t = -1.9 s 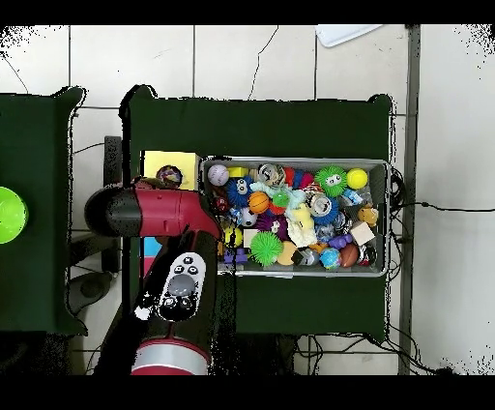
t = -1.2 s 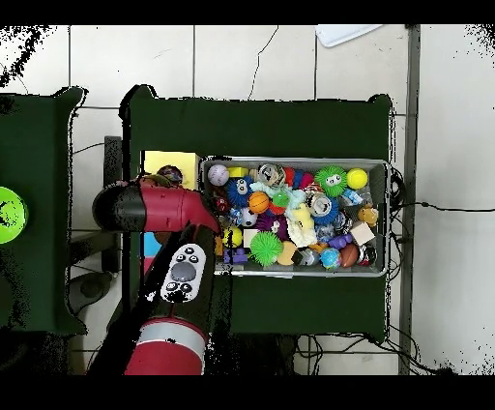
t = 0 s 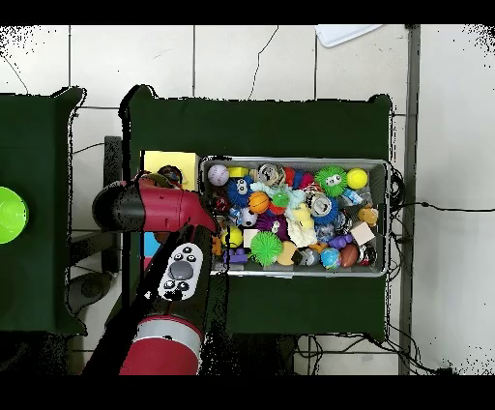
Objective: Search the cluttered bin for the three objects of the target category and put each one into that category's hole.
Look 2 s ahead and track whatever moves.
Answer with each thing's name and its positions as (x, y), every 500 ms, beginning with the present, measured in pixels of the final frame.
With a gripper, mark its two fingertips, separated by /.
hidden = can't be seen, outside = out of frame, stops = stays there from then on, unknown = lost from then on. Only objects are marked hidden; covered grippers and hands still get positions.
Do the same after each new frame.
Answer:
robot gripper: (153, 204)/(189, 204) (152, 205)/(188, 205) (146, 204)/(184, 204) (139, 202)/(178, 202) (135, 199)/(176, 199)

